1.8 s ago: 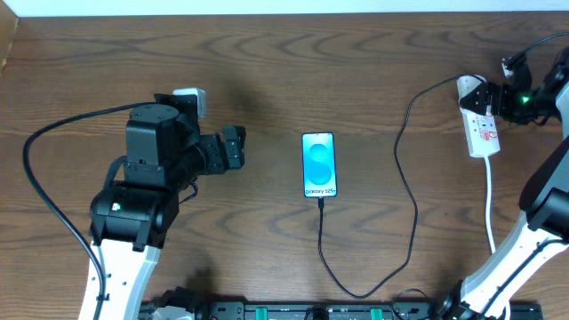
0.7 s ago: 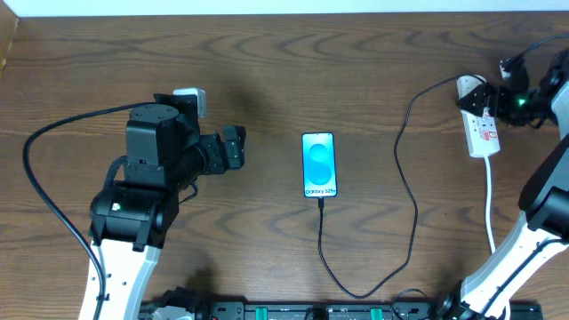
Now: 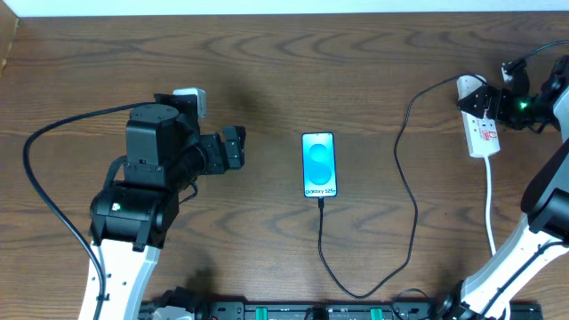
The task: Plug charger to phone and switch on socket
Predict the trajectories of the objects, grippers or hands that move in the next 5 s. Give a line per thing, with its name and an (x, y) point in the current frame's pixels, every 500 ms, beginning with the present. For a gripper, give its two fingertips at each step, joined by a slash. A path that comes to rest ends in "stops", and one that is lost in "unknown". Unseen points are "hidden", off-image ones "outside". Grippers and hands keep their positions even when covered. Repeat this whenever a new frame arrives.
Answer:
robot's right gripper: (462, 99)/(489, 108) (462, 99)/(489, 108) (471, 102)/(503, 114) (497, 84)/(535, 97) (503, 65)/(547, 72) (484, 81)/(523, 89) (461, 87)/(496, 95) (459, 93)/(494, 100) (458, 100)/(493, 107) stops

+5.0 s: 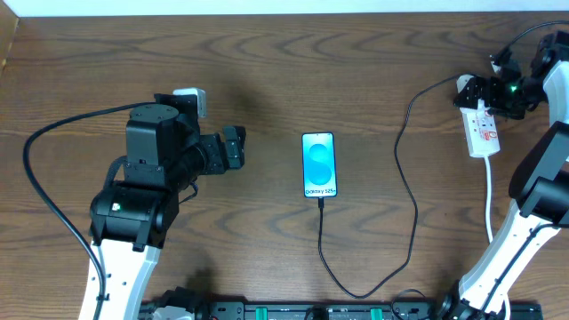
robot's left gripper: (197, 132)/(244, 130) (197, 132)/(244, 130) (197, 132)/(244, 130) (197, 132)/(244, 130) (197, 132)/(244, 130) (197, 132)/(244, 130) (197, 132)/(244, 131) (179, 158)/(228, 157) (153, 162)/(203, 157) (142, 164)/(190, 160) (145, 179)/(189, 170)
robot's right gripper: (457, 97)/(490, 106) (457, 99)/(489, 108) (461, 99)/(493, 109) (498, 81)/(539, 91) (508, 79)/(558, 87) stops

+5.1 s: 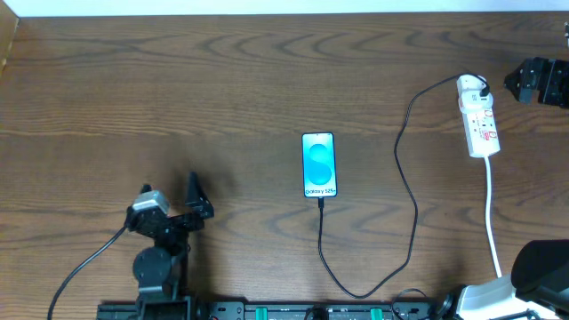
robot's right gripper: (508, 79)/(558, 88) (508, 80)/(558, 88) (508, 80)/(558, 88) (508, 80)/(558, 88) (508, 80)/(558, 88) (508, 80)/(558, 88) (509, 73)/(560, 80) (472, 77)/(524, 72) (432, 123)/(484, 107) (413, 168)/(461, 151) (413, 185)/(463, 172)

